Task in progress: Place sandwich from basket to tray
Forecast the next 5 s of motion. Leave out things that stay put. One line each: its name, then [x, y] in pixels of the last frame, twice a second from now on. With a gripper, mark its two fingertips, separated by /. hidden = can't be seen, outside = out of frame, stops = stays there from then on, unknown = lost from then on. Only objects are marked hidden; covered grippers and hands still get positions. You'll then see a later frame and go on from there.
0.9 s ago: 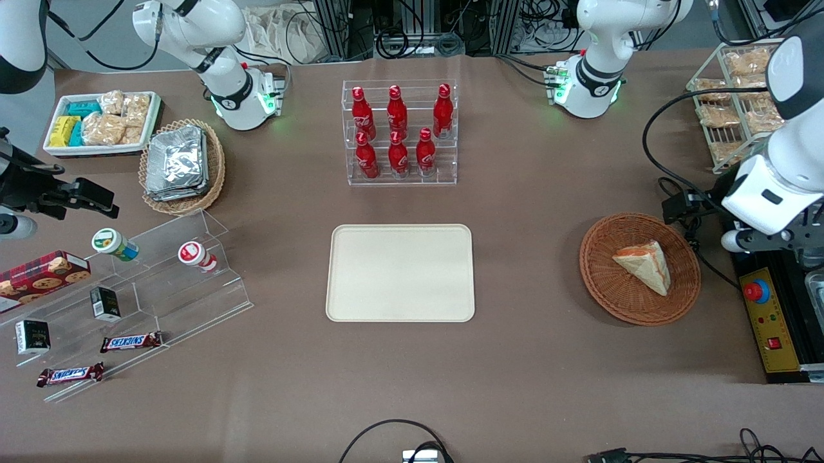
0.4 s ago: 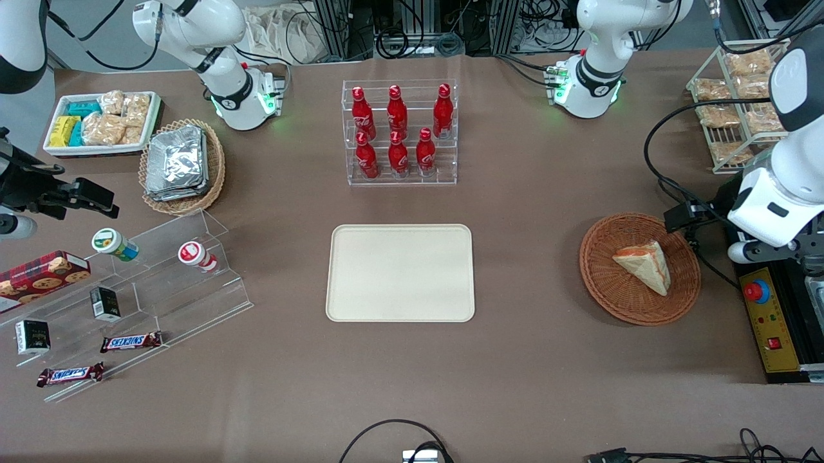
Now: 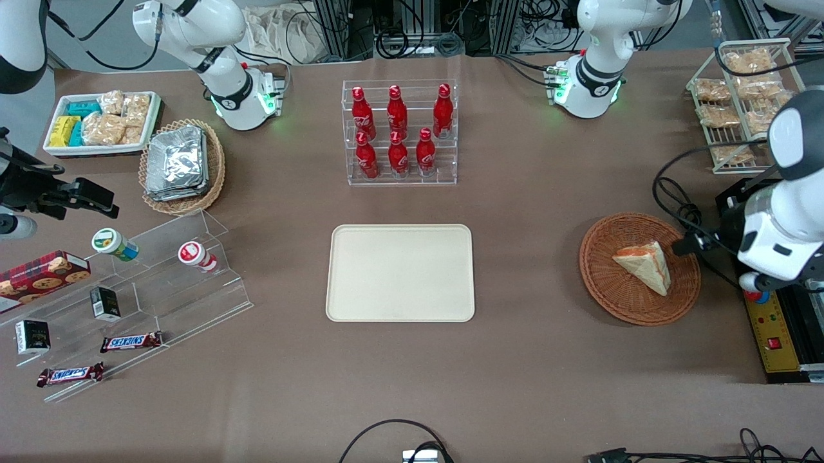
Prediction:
triangular sandwich: [646, 265] [646, 265] [646, 265] [646, 265] [646, 265] [643, 271] [669, 259] [658, 250] [540, 277] [478, 283] [455, 281]
gripper: [676, 249]/[719, 235] [683, 268]/[708, 242] [665, 274]/[679, 244] [653, 272]/[665, 243] [637, 276]/[648, 248] [629, 273]/[634, 263] [659, 251]/[664, 245] [664, 232]/[673, 229] [530, 243]/[540, 243] [467, 268]/[474, 267] [448, 267]/[455, 267]

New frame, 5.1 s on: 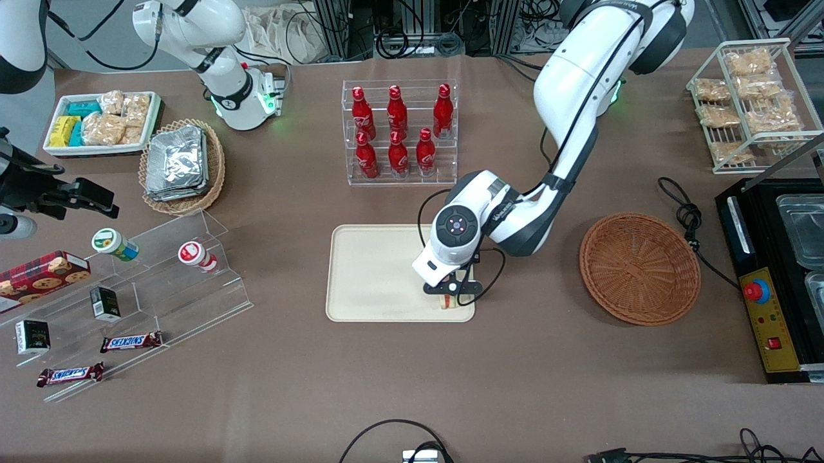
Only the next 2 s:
gripper: [446, 265]/[453, 265] [442, 266]/[468, 265] [457, 237]/[496, 234] [521, 210]/[562, 206] [622, 200]/[670, 198]

